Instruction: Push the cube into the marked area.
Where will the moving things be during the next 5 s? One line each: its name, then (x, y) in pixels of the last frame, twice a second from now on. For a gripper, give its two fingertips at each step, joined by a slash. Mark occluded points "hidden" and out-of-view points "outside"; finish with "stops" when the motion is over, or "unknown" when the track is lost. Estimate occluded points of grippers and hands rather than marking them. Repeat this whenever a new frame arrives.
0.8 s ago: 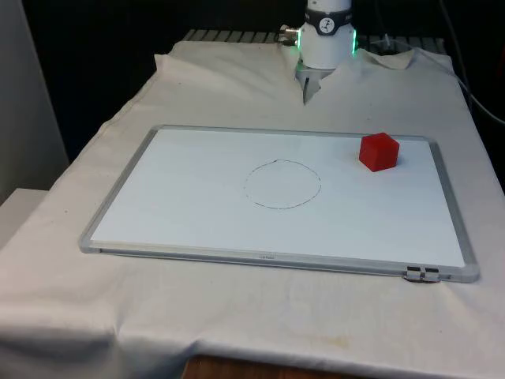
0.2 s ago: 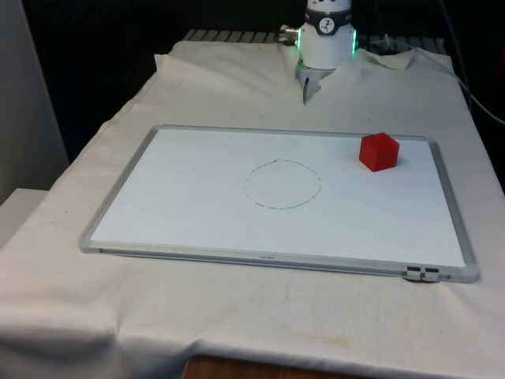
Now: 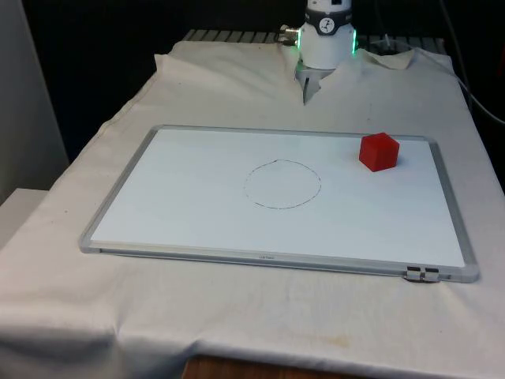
red cube: (380, 152) (380, 152) (380, 152) (380, 152) (380, 152) (380, 152) (380, 152) (380, 152) (380, 152) (373, 153) (361, 158)
black robot gripper: outside (372, 36)/(376, 36) (388, 47)/(393, 47) (413, 70)/(419, 70) (429, 94)/(435, 95) (439, 114)/(444, 115) (442, 123)/(447, 124) (422, 141)/(427, 142) (403, 146)/(408, 147) (385, 147)/(390, 148) (373, 151)/(378, 152)

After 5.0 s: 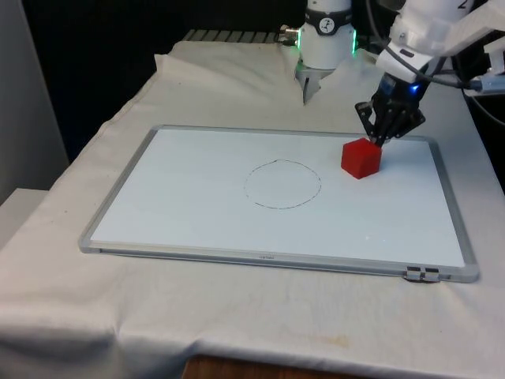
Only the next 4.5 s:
red cube: (361, 158) (349, 162) (330, 162) (313, 163) (297, 165) (293, 166) stops
black robot gripper: (373, 151)/(378, 152) (364, 160)/(368, 162) (344, 156)/(348, 159) (327, 157)/(331, 160) (312, 157)/(316, 161) (312, 147)/(315, 150) (319, 136)/(323, 139) (327, 129)/(331, 132) (334, 123)/(338, 126) (338, 115)/(342, 118)

